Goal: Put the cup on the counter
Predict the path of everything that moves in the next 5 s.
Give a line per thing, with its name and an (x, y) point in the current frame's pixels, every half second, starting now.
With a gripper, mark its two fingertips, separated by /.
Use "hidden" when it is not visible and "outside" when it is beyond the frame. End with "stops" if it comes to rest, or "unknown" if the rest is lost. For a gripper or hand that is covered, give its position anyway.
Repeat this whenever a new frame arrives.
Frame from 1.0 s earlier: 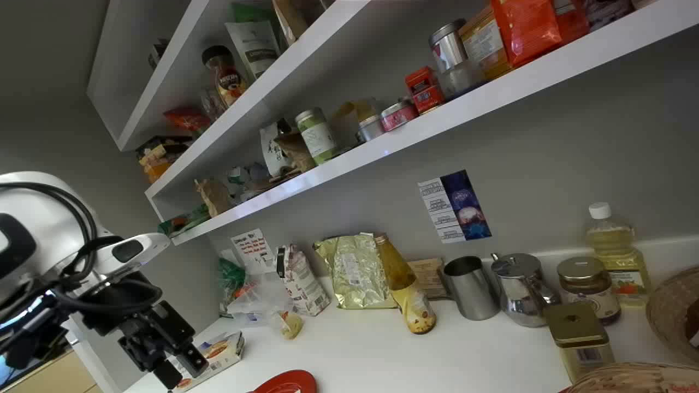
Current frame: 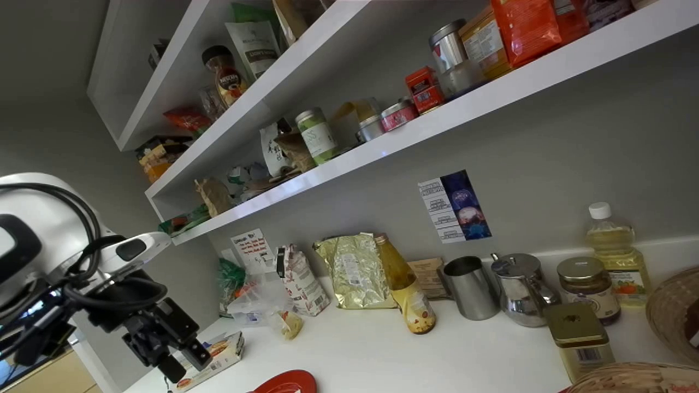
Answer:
gripper: (207, 365)/(183, 379) (228, 346)/(205, 354) (191, 327)/(170, 332) (186, 330)/(165, 334) (186, 337)/(165, 341) (191, 360)/(169, 363) (221, 384)/(199, 385) outside outside outside outside

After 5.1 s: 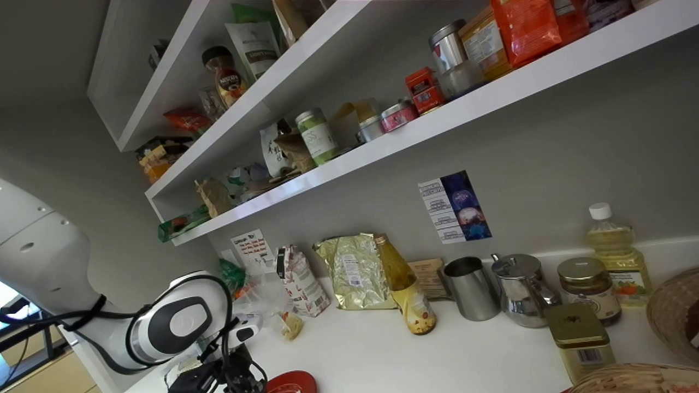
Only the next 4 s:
gripper: outside outside outside outside (215, 381)/(213, 381) (196, 375)/(195, 376) (197, 386)/(195, 387) outside outside

